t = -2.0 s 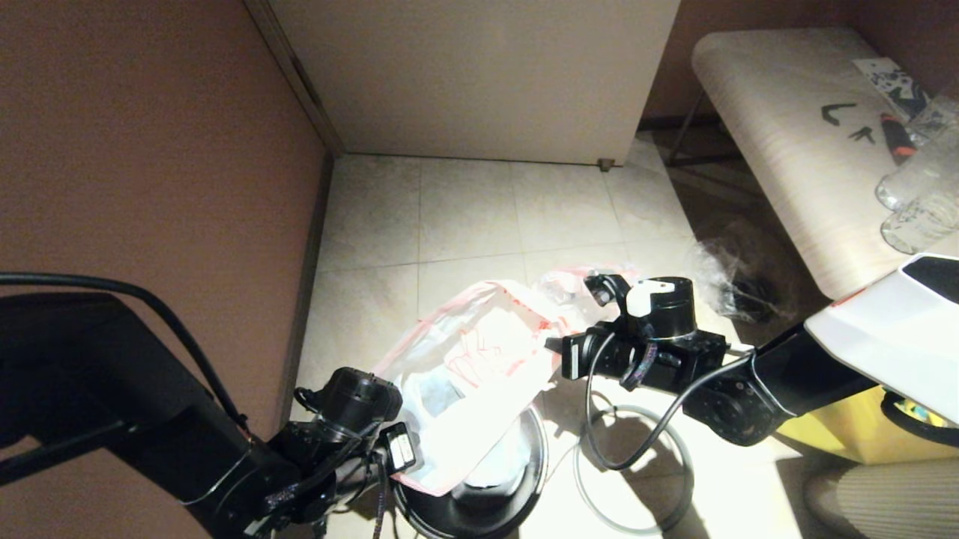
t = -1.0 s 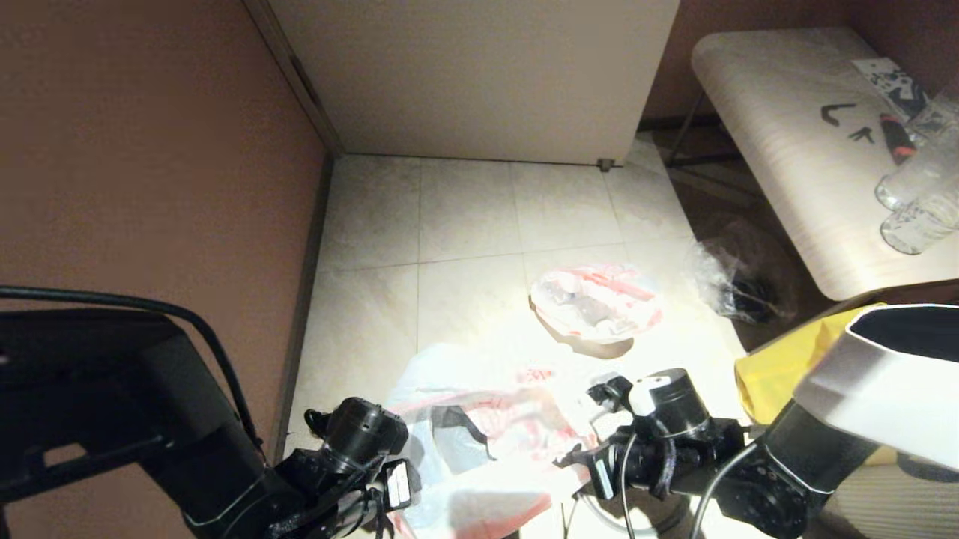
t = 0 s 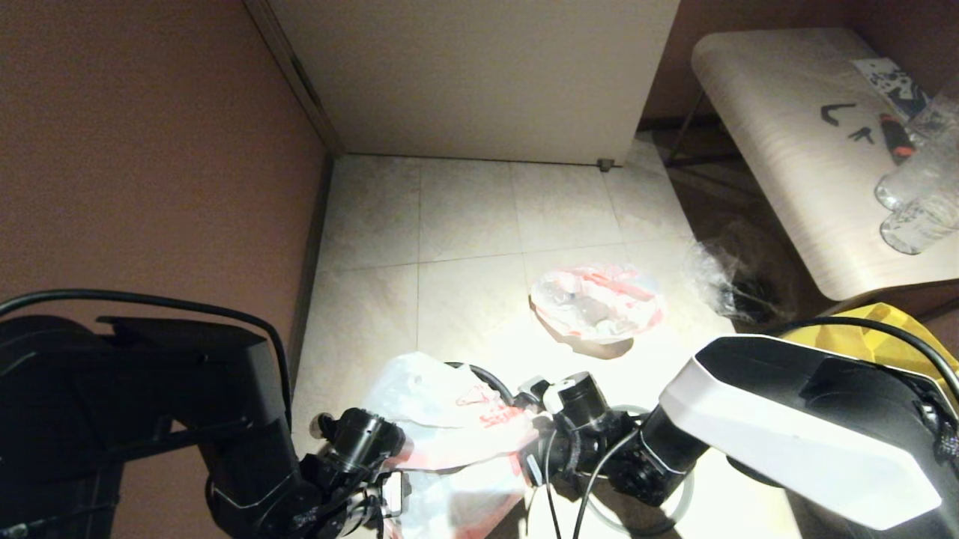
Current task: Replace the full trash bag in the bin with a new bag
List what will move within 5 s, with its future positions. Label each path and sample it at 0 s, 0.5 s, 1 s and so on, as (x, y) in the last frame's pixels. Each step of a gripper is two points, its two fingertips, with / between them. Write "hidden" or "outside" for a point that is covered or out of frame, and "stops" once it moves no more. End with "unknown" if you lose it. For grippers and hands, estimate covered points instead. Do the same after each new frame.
white plastic trash bag with red print: (451, 451) (431, 432) (455, 438) (458, 453) (457, 447) (449, 426) (440, 401) (436, 383) (436, 388) stops
round black trash bin: (453, 442) (443, 431) (453, 434) (459, 436) (459, 432) (454, 418) (446, 397) (443, 382) stops
robot's left gripper: (373, 494)/(375, 493) (359, 479)/(360, 479) (360, 493)/(361, 493) (374, 510)/(375, 511) (368, 512)/(369, 512) (371, 476)/(372, 476) (374, 440)/(375, 439) (363, 423)/(364, 423) (332, 451)/(370, 442) (323, 473)/(385, 463) (350, 457)/(415, 445)
robot's right gripper: (524, 443)/(525, 442) (511, 415)/(512, 415) (547, 444)/(548, 443) (556, 473)/(557, 472) (559, 460)/(560, 460) (535, 418)/(535, 418) (516, 385)/(517, 384) stops

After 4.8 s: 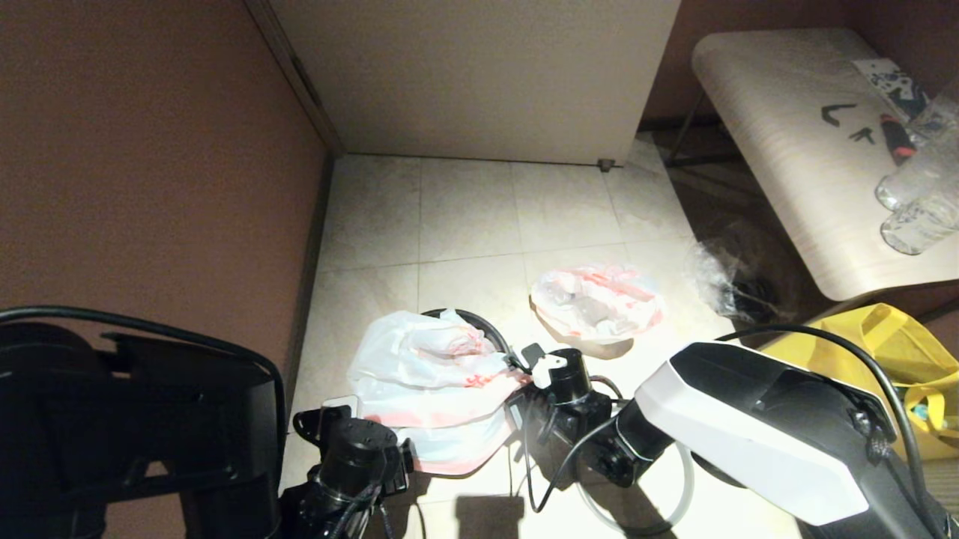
white plastic trash bag with red print: (435, 391) (435, 391) (435, 389) (435, 388) (435, 385) (435, 379) stops
robot's left gripper: (339, 460)/(404, 447) (352, 453)/(416, 439) (344, 435)/(406, 416) (357, 421)/(417, 403) (369, 416)/(420, 399) (388, 402)/(397, 399) (382, 392)/(390, 389) stops
robot's right gripper: (517, 380)/(517, 379) (517, 379)/(518, 379) (516, 380)/(517, 379) (517, 379)/(518, 379) (516, 376)/(517, 376) (515, 374)/(516, 373) (514, 377)/(518, 374) (507, 396)/(539, 376) (515, 411)/(556, 381) (525, 427)/(558, 399) (516, 423)/(517, 422)

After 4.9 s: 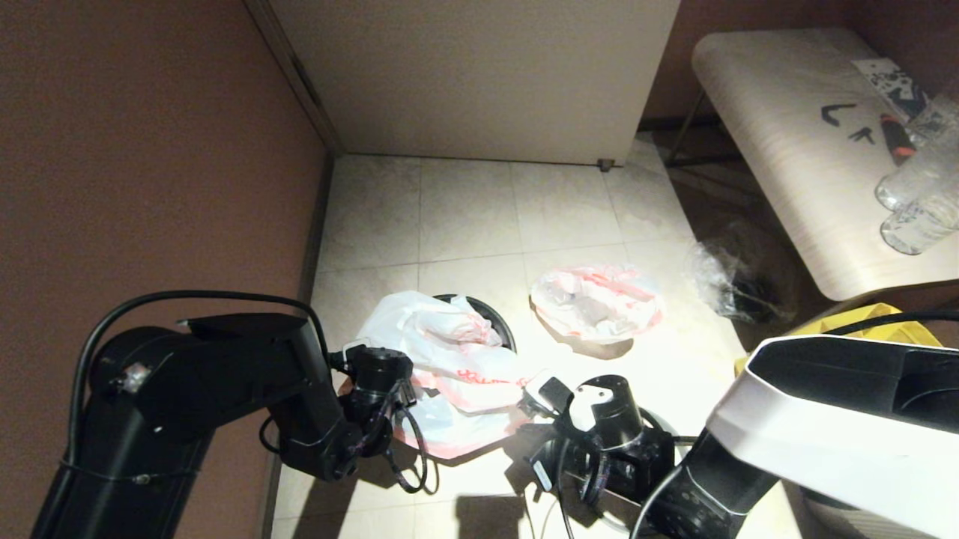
white plastic trash bag with red print: (439, 373) (438, 371) (442, 368) (448, 367) (453, 368) (459, 371) (468, 375) (474, 381) (478, 387) (482, 394) (486, 400)
round black trash bin: (444, 370) (444, 370) (445, 370) (449, 370) (453, 372) (459, 376) (468, 383) (475, 391) (480, 399) (485, 407) (489, 414)
robot's left gripper: (378, 389)/(385, 387) (379, 390)/(387, 387) (382, 391)/(389, 388) (384, 390)/(392, 387) (387, 388)/(394, 386) (391, 393)/(399, 391) (396, 394)/(403, 393) (401, 399)/(408, 398) (410, 402)/(416, 402) (414, 408)/(421, 408) (417, 411)/(423, 411)
robot's right gripper: (520, 427)/(521, 426) (506, 391)/(507, 390) (510, 340)/(511, 339) (524, 324)/(525, 324) (527, 334)/(528, 334) (527, 319)/(528, 318) (530, 305)/(531, 305) (524, 295)/(525, 295) (512, 298)/(513, 298) (491, 300)/(492, 299) (463, 305)/(465, 305)

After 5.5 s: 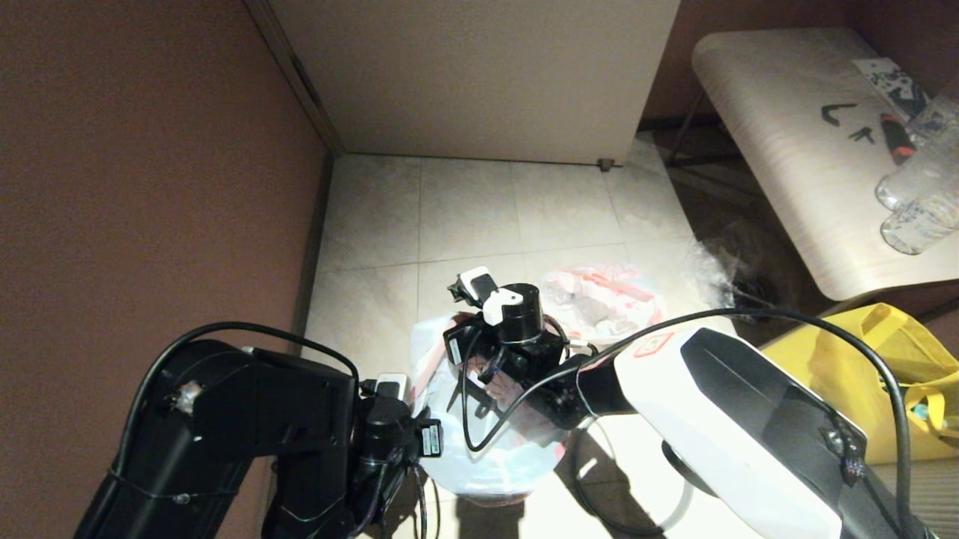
robot's right gripper: (451, 312)/(452, 312) (468, 305)/(468, 305) (506, 303)/(507, 302) (496, 334)/(497, 334) (470, 346)/(471, 345) (456, 358)/(457, 357) (447, 367)/(447, 366) (437, 352)/(438, 351) (435, 386)/(436, 386) (440, 357)/(440, 356) (455, 336)/(456, 335)

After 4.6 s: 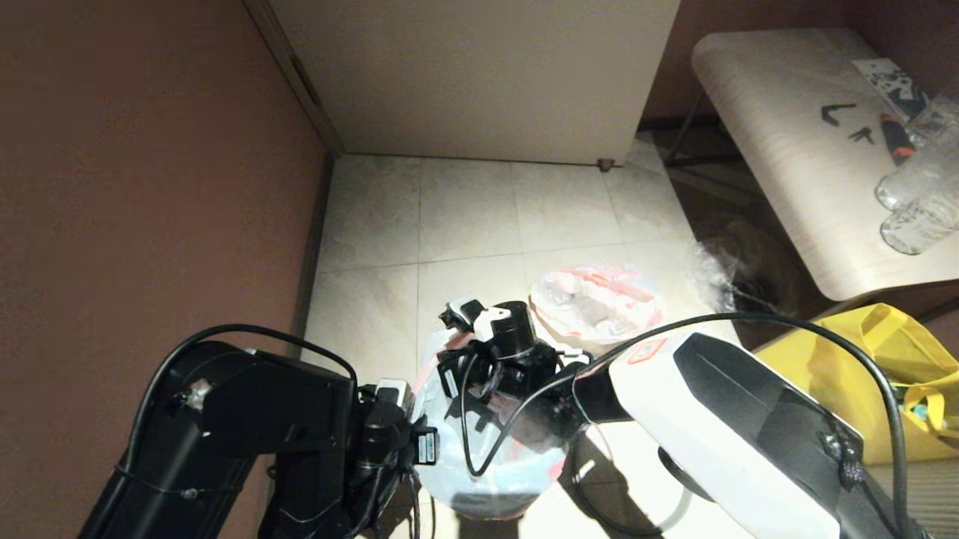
white plastic trash bag with red print: (489, 418) (490, 418) (490, 415) (483, 401) (467, 384) (452, 382) (446, 383) stops
round black trash bin: (490, 431) (490, 431) (490, 431) (483, 416) (467, 394) (454, 389) (448, 390) stops
robot's left gripper: (415, 421)/(421, 421) (415, 421)/(421, 422) (414, 420)/(420, 421) (408, 405)/(414, 405) (395, 379)/(402, 379) (377, 383)/(404, 380) (337, 415)/(388, 418) (345, 378)/(380, 385) (407, 367)/(408, 368) (436, 387)/(437, 387) (436, 407)/(437, 407)
robot's right gripper: (441, 351)/(442, 350) (459, 334)/(460, 333) (489, 311)/(490, 310) (507, 310)/(508, 310) (568, 302)/(569, 302) (666, 322)/(667, 322) (676, 343)/(678, 343) (685, 359)/(686, 359) (700, 368)/(702, 368) stops

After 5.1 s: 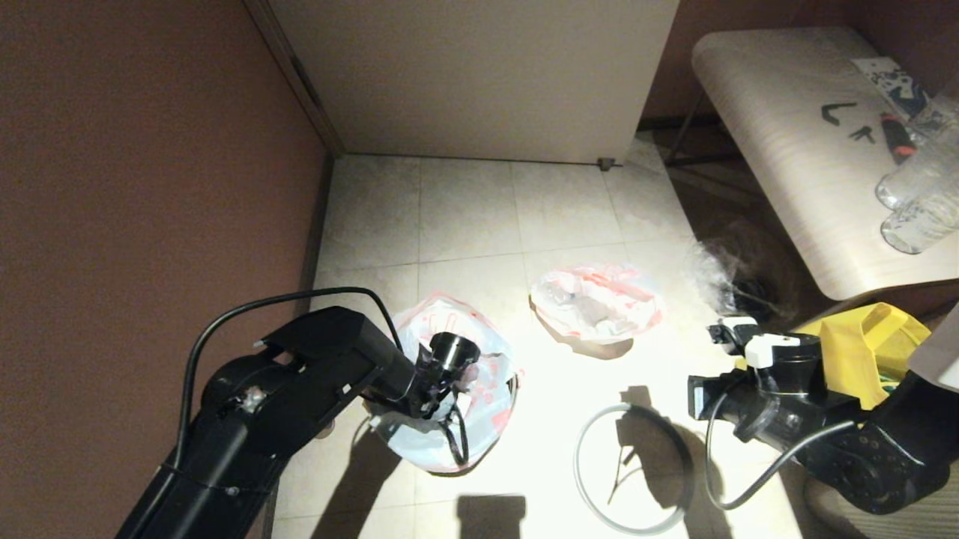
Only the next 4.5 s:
robot's left gripper: (441, 400)/(442, 401) (452, 391)/(453, 391) (439, 377)/(440, 377) (413, 292)/(414, 292) (458, 230)/(459, 231) (484, 237)/(485, 238) (484, 234)/(485, 234) (484, 233)/(485, 234) (483, 232)/(484, 232) (476, 229)/(477, 229)
robot's right gripper: (694, 376)/(695, 376) (693, 389)/(694, 389) (703, 413)/(704, 412) (688, 418)/(688, 418) (670, 399)/(671, 399) (667, 426)/(672, 422) (657, 418)/(681, 403) (658, 430)/(683, 413) (671, 423)/(672, 423) (679, 415)/(680, 415)

